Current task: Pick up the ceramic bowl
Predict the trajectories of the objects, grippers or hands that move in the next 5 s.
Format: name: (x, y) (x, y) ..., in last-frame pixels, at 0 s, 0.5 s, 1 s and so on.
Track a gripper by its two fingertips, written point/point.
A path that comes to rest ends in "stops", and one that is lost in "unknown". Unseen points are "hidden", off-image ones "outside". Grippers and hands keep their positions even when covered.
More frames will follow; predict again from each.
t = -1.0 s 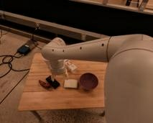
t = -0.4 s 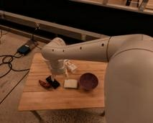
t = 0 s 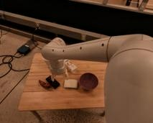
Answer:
purple ceramic bowl: (89, 82) (89, 82) (89, 82) (89, 82) (89, 82) (88, 82) (87, 81) (87, 81) (88, 78) (89, 73) (89, 71)
robot's right gripper: (54, 81)/(68, 79) (54, 81)/(68, 79) (54, 81)/(68, 79) (54, 81)/(68, 79) (62, 81)/(75, 79) (70, 81)/(83, 80) (72, 82)/(83, 81) (76, 82)/(80, 82) (77, 80)/(80, 79) (77, 75)/(81, 74) (77, 73)/(81, 72)

